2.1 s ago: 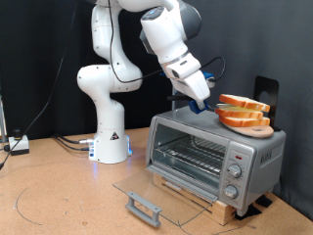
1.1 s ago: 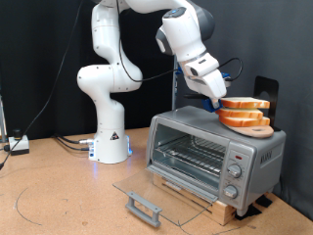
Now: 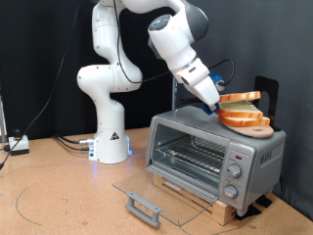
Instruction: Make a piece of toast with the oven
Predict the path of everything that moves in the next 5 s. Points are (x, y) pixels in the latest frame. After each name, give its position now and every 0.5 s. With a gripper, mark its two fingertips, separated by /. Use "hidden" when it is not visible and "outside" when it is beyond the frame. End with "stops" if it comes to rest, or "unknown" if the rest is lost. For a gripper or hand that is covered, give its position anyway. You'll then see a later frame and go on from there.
slice of white bread: (238, 96) (235, 101) (233, 104) (233, 103) (234, 99) (235, 97) (236, 97) (237, 101) (238, 107) stops
black spatula with blue grip block: (212, 105) (209, 109) (207, 110) (208, 110) (210, 108) (211, 108) (211, 108) (211, 112) (210, 117) stops
gripper: (212, 109)/(207, 105) (208, 114)/(202, 110) (208, 114)/(202, 111) (210, 112)/(202, 109) (211, 111)/(204, 108) (212, 111)/(206, 107) (213, 111)/(207, 106) (212, 116)/(206, 111) (212, 120)/(205, 116) stops

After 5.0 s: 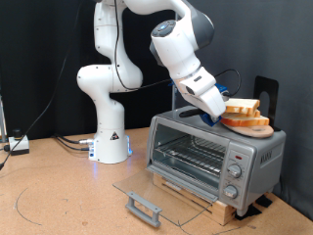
slice of white bread: (239, 106) (241, 104) (243, 106) (245, 108) (245, 110) (243, 112) (241, 108) (240, 104) (240, 100) (238, 92) (227, 86)
black spatula with blue grip block: (212, 117) (214, 114) (216, 117) (217, 120) (216, 122) (212, 123) (211, 121) (210, 118) (211, 115) (208, 106) (197, 101)
gripper: (214, 120)/(207, 115) (216, 117)/(209, 113) (217, 119)/(210, 114) (218, 123)/(212, 119) (218, 125)/(211, 121) (214, 125)/(205, 121) (214, 124)/(205, 119) (213, 121)/(204, 117) (214, 119)/(206, 114) (210, 105)/(203, 101) (198, 103)/(191, 98)

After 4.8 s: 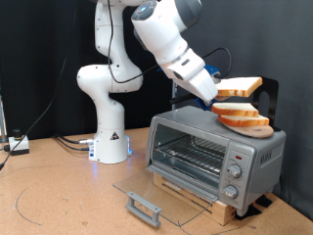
slice of white bread: (237, 87) (209, 88) (180, 95) (157, 101) (149, 117) (152, 137) (165, 143) (181, 143) (192, 143) (190, 146) (183, 152)
black spatula with blue grip block: (205, 100) (178, 103) (147, 108) (122, 114) (115, 127) (120, 144) (135, 150) (152, 148) (165, 146) (162, 149) (152, 155)
gripper: (206, 103)/(199, 99) (178, 106)/(171, 102) (142, 112)/(138, 106) (120, 117)/(117, 112) (114, 130)/(110, 123) (116, 150)/(112, 142) (135, 155)/(130, 148) (153, 153)/(147, 147) (170, 147)/(162, 144) (163, 152)/(155, 148) (153, 160)/(146, 156)

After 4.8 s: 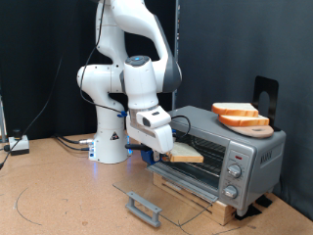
slice of white bread: (183, 152) (182, 151) (184, 147) (198, 146) (194, 150) (191, 152) stops
black spatula with blue grip block: (153, 155) (151, 155) (156, 150) (167, 147) (157, 152) (141, 160) (138, 156) (141, 142) (145, 127) (150, 113) (159, 103)
gripper: (155, 159)/(148, 154) (152, 159)/(145, 155) (156, 153)/(149, 149) (168, 150)/(161, 146) (161, 154)/(154, 150) (140, 165)/(135, 158) (137, 162)/(133, 155) (136, 158)/(132, 151) (142, 142)/(137, 136) (149, 116)/(143, 112) (160, 107)/(153, 103)

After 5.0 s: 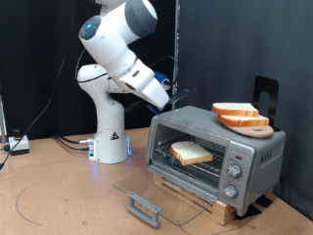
black spatula with blue grip block: (159, 103) (174, 96) (185, 92) (188, 97) (186, 102) (186, 107) stops
gripper: (160, 107)/(153, 103) (177, 98)/(168, 95) (192, 92)/(183, 89) (191, 102)/(183, 98) (189, 104)/(181, 101) (191, 107)/(183, 104) (197, 110)/(181, 103) (200, 97)/(184, 92) (198, 91)/(183, 87) (179, 102)/(170, 96) (155, 105)/(148, 98)

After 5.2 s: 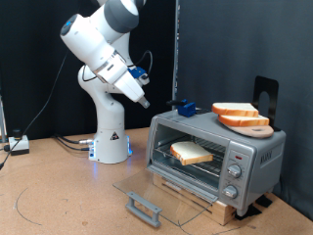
gripper: (146, 105)/(140, 99) (136, 108)/(130, 101) (129, 125)/(139, 110) (132, 124)/(146, 105) (105, 132)/(123, 112) (90, 141)/(110, 121) (94, 141)/(112, 118) (90, 153)/(107, 130) (93, 164)/(108, 139) (91, 186)/(107, 164) (105, 192)/(120, 171)

